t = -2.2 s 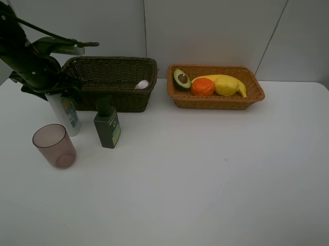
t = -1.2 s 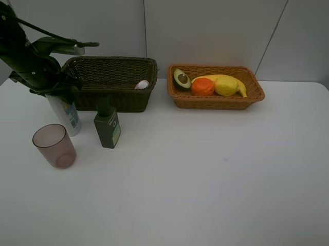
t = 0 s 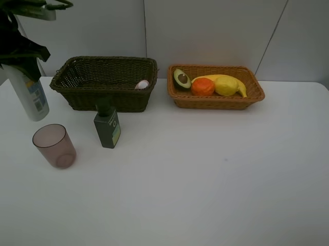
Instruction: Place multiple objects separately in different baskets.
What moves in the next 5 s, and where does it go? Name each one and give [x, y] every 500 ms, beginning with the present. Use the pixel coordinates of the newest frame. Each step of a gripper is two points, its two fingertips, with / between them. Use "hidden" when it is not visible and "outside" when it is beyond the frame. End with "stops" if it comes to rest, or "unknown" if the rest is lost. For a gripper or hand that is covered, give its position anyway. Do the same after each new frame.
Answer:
white bottle with blue cap: [24, 87] [22, 41] [70, 24] [109, 54] [113, 69] [115, 72] [115, 72] [116, 72] [114, 71] stops
black robot gripper: [22, 77]/[37, 82] [13, 26]/[28, 30] [62, 14]/[75, 17] [104, 47]/[115, 50] [109, 63]/[119, 65] [110, 67]/[120, 70] [111, 67]/[120, 70] [105, 68]/[125, 71] [101, 66]/[125, 70] [91, 53]/[116, 61] [72, 49]/[100, 57]

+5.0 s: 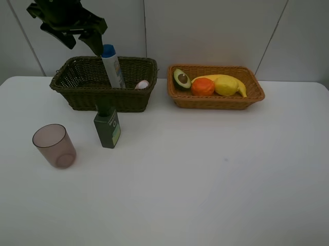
dark green square bottle: [107, 124] [107, 124] [107, 124] [107, 124] [108, 124] [110, 124] [111, 125] [107, 122] [96, 113] [67, 82] [43, 57]
black robot gripper: [71, 49]/[99, 56] [80, 74]/[109, 80] [88, 98]/[119, 103] [92, 117]/[122, 122] [97, 124]/[125, 129] [102, 124]/[122, 128] [107, 124]/[119, 128] [102, 121]/[115, 125] [92, 111]/[105, 115] [64, 79]/[78, 84] [39, 54]/[54, 59]

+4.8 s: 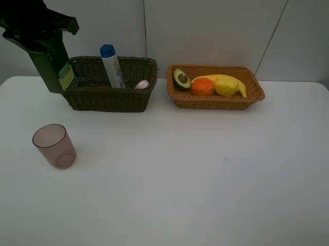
dark green square bottle: [50, 64] [47, 58] [62, 67] [71, 74] [76, 78] [78, 79] [78, 79] [79, 79] [83, 77] stops
black robot gripper: [47, 60]/[62, 65] [44, 55]/[57, 60] [58, 65]/[69, 69] [67, 73]/[78, 76] [73, 76]/[83, 80] [74, 77]/[84, 81] [74, 78]/[84, 81] [72, 78]/[86, 82] [65, 77]/[89, 84] [63, 75]/[88, 82] [51, 66]/[79, 72]

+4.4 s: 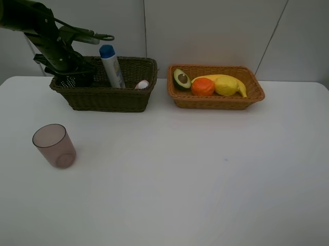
black robot gripper: [65, 77]/[89, 84] [53, 68]/[81, 74] [42, 58]/[72, 64] [25, 53]/[59, 59] outside [0, 105]/[1, 110] [0, 121]/[12, 126] [6, 132]/[32, 141] [22, 138]/[52, 148] [36, 145]/[60, 153] [48, 146]/[55, 149]

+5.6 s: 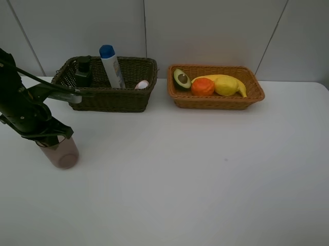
white bottle with blue cap: [114, 70] [114, 70] [114, 70] [114, 70] [114, 70] [113, 70] [110, 71] [103, 72] stops
translucent pink cup: [57, 147] [54, 139] [55, 112] [62, 68] [96, 50] [122, 53] [121, 66] [122, 74] [122, 77] [123, 79] [126, 80]
black robot gripper: [50, 147]/[56, 150] [47, 140]/[53, 143] [46, 112]/[51, 115] [51, 65]/[57, 69] [88, 50]/[94, 52] [115, 52]/[120, 55] [114, 64]/[119, 66] [115, 71]/[120, 73] [116, 73]/[121, 75] [114, 74]/[124, 77] [108, 72]/[128, 77]

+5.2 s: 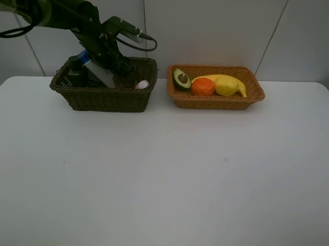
black robot gripper: [104, 70]/[129, 76] [95, 56]/[121, 65] [69, 40]/[99, 52] [30, 56]/[54, 65] [0, 83]/[12, 89] outside outside outside outside outside outside

